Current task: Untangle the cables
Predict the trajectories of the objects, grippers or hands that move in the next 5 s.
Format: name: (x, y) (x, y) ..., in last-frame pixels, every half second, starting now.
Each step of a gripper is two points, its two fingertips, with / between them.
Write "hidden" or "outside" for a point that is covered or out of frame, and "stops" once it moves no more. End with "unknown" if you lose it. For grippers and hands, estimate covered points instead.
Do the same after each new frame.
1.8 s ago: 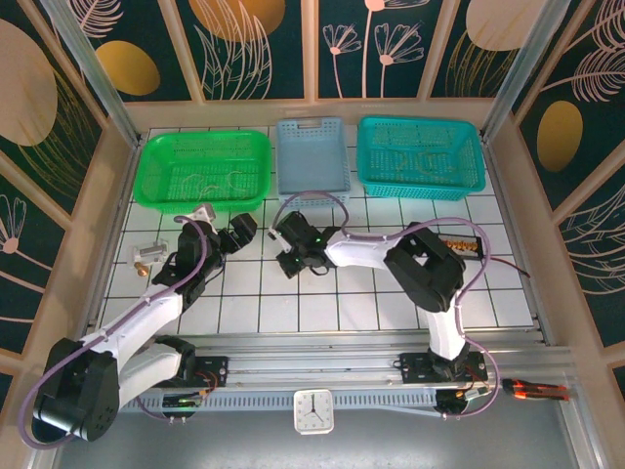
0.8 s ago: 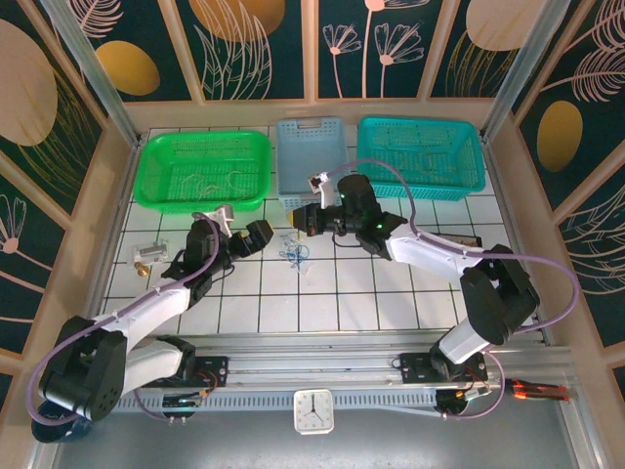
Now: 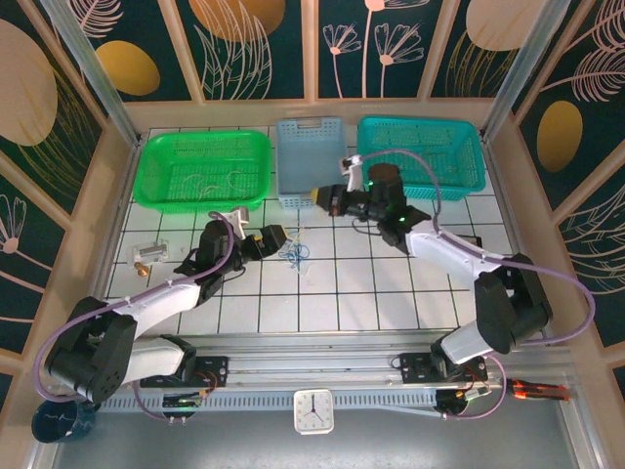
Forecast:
orange cable: (309, 204) (361, 184) (413, 164) stops
white cable: (295, 247) (295, 247) (295, 247) (295, 247) (295, 247) (295, 247) (295, 247) (291, 248) (293, 249) (301, 241) (311, 234)
white cable: (299, 256) (299, 256) (299, 256) (299, 256) (299, 256) (299, 256) (297, 255) (290, 253) (292, 254) (302, 246) (312, 238)
blue cable: (295, 252) (295, 252) (295, 252) (295, 252) (295, 252) (295, 252) (294, 252) (291, 251) (294, 252) (306, 242) (319, 232)
robot's left gripper: (262, 239)/(284, 231) (262, 237)/(284, 228) (259, 235)/(282, 226) (254, 232)/(277, 223) (247, 232)/(271, 222) (250, 237)/(274, 227) (253, 239)/(277, 229) (257, 236)/(281, 227) (264, 238)/(289, 231) (274, 250)/(299, 245) (274, 254)/(297, 250)
robot's right gripper: (313, 194)/(313, 194) (410, 132)/(410, 132) (419, 145)/(427, 152) (379, 151)/(388, 156) (317, 218)/(329, 219) (303, 252)/(314, 250) (298, 259)/(308, 257) (300, 257)/(300, 257) (298, 247)/(298, 247) (308, 248)/(308, 248) (327, 219)/(327, 219)

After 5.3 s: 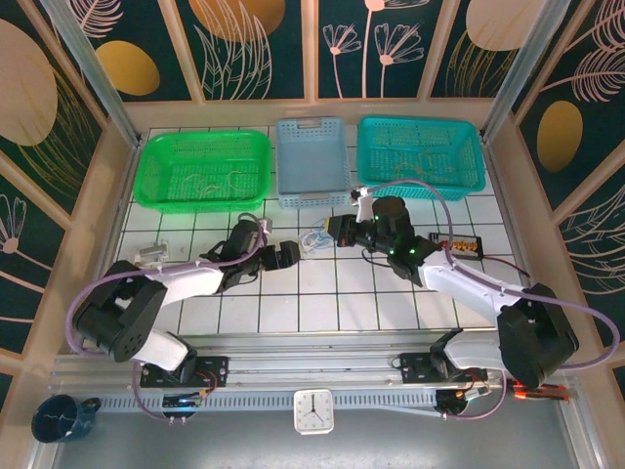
white cable: (312, 238) (312, 242) (312, 243) (313, 242) (314, 241) (313, 234) (311, 221) (307, 197) stops
white cable: (312, 242) (313, 245) (314, 246) (317, 244) (318, 244) (318, 248) (317, 253) (319, 229) (306, 228) stops
blue cable: (318, 236) (319, 241) (317, 243) (319, 243) (320, 244) (318, 249) (317, 257) (322, 240) (313, 245) stops
robot's left gripper: (271, 256)/(296, 251) (277, 245)/(301, 242) (289, 252)/(310, 251) (301, 242)/(305, 242) (300, 241)/(300, 241) (301, 223)/(301, 223) (296, 205)/(296, 205) (291, 170)/(291, 170) (292, 176)/(292, 176) stops
robot's right gripper: (327, 222)/(327, 222) (325, 229)/(325, 229) (322, 233)/(322, 233) (319, 232)/(319, 232) (330, 225)/(330, 225) (343, 256)/(343, 256) (341, 261)/(341, 261) (342, 264)/(342, 264) (338, 256)/(341, 256) (333, 229)/(348, 228) (301, 207)/(318, 200)

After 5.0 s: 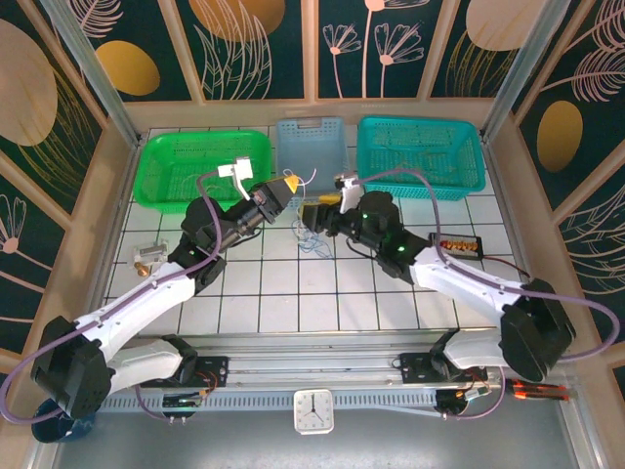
white cable: (303, 198) (304, 185) (305, 172) (306, 165) (300, 157) (302, 162) (303, 161) (305, 160) (309, 162) (304, 94) (277, 89)
white cable: (306, 230) (313, 221) (320, 213) (323, 216) (317, 215) (318, 221) (319, 223) (319, 225) (322, 243) (330, 265) (333, 271)
blue cable: (313, 244) (319, 234) (325, 223) (327, 224) (320, 242) (314, 263) stops
robot's left gripper: (296, 178)/(296, 178) (296, 174)/(296, 174) (290, 141)/(290, 141) (287, 115)/(287, 115) (280, 102)/(280, 102) (287, 117)/(287, 117) (290, 124)/(290, 124) (292, 124)/(292, 124) (295, 128)/(295, 128) (293, 93)/(293, 93) (254, 72)/(254, 72)
robot's right gripper: (303, 206)/(320, 200) (296, 208)/(305, 204) (312, 240)/(320, 238) (327, 255)/(328, 255) (333, 264)/(334, 264) (328, 261)/(339, 260) (323, 241)/(338, 236) (301, 198)/(318, 189) (303, 209)/(304, 209) (322, 257)/(329, 256) (321, 260)/(331, 257)

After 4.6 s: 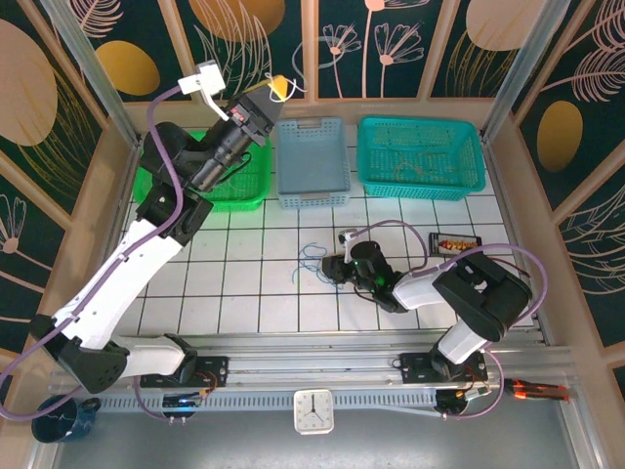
white cable: (302, 69) (267, 96) (233, 123) (210, 148) (209, 178) (204, 184) stops
white cable: (332, 272) (333, 271) (334, 270) (334, 270) (334, 270) (334, 269) (334, 268) (334, 267) (334, 265) (333, 263) (335, 250)
robot's left gripper: (281, 79)/(281, 79) (244, 77)/(244, 77) (206, 92)/(206, 92) (187, 130)/(187, 130) (172, 160)/(201, 145) (184, 149)/(211, 135) (272, 213)/(293, 210) (301, 245)/(315, 245) (307, 249)/(317, 249) (314, 250)/(317, 250) (330, 220)/(330, 220)
robot's right gripper: (324, 260)/(330, 258) (319, 256)/(331, 253) (314, 242)/(331, 238) (319, 241)/(337, 237) (328, 246)/(346, 243) (333, 246)/(350, 244) (338, 248)/(353, 247) (347, 251)/(361, 251) (349, 250)/(364, 251) (349, 250)/(364, 251) (346, 247)/(362, 247)

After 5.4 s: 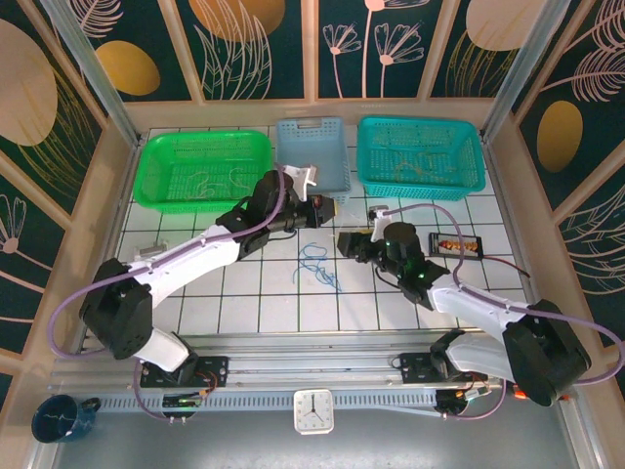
white cable: (339, 226) (342, 225) (345, 225) (346, 223) (340, 223) (339, 224) (344, 211) (347, 196) (344, 199) (340, 203) (339, 205)
robot's left gripper: (336, 206)/(336, 206) (332, 197)/(332, 197) (329, 197)/(329, 197) (328, 193)/(328, 193) (328, 193)/(328, 193) (329, 192)/(329, 192) (328, 198)/(328, 198) (313, 213)/(331, 216) (312, 215)/(331, 219) (319, 216)/(333, 219) (325, 218)/(335, 220)
robot's right gripper: (340, 235)/(357, 233) (355, 236)/(355, 236) (359, 236)/(368, 236) (362, 236)/(372, 236) (363, 210)/(379, 210) (343, 211)/(358, 210) (356, 206)/(356, 206) (360, 177)/(361, 177) (357, 179)/(357, 179) (352, 182)/(352, 182) (348, 185)/(348, 184)

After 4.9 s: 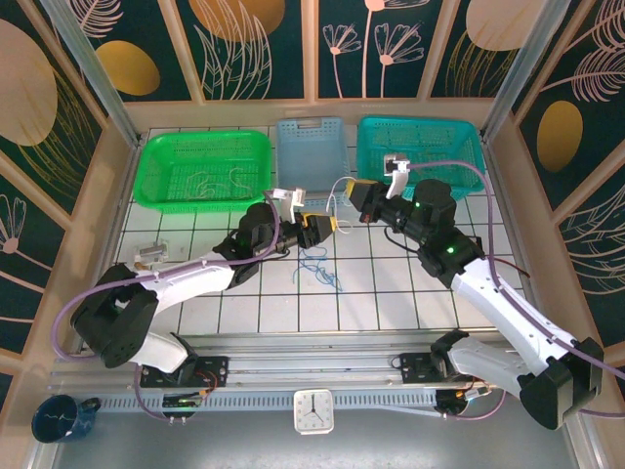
white cable: (339, 205) (339, 205) (337, 202) (328, 193) (301, 163) (258, 123) (237, 135) (221, 160) (211, 177) hidden (199, 182)
robot's left gripper: (324, 218)/(335, 220) (327, 217)/(335, 219) (332, 218)/(332, 218) (305, 194)/(305, 194) (256, 127)/(256, 127) (234, 89)/(234, 89) (195, 84)/(195, 84) (183, 114)/(183, 114) (163, 148)/(195, 132) (193, 165)/(219, 151) (239, 212)/(264, 201)
robot's right gripper: (348, 184)/(349, 184) (347, 185)/(348, 185) (350, 183)/(350, 183) (365, 198)/(365, 198) (350, 226)/(351, 226) (323, 220)/(338, 218) (334, 215)/(349, 215) (337, 230)/(353, 229) (335, 237)/(351, 237) (320, 258)/(336, 255) (316, 260)/(328, 259)

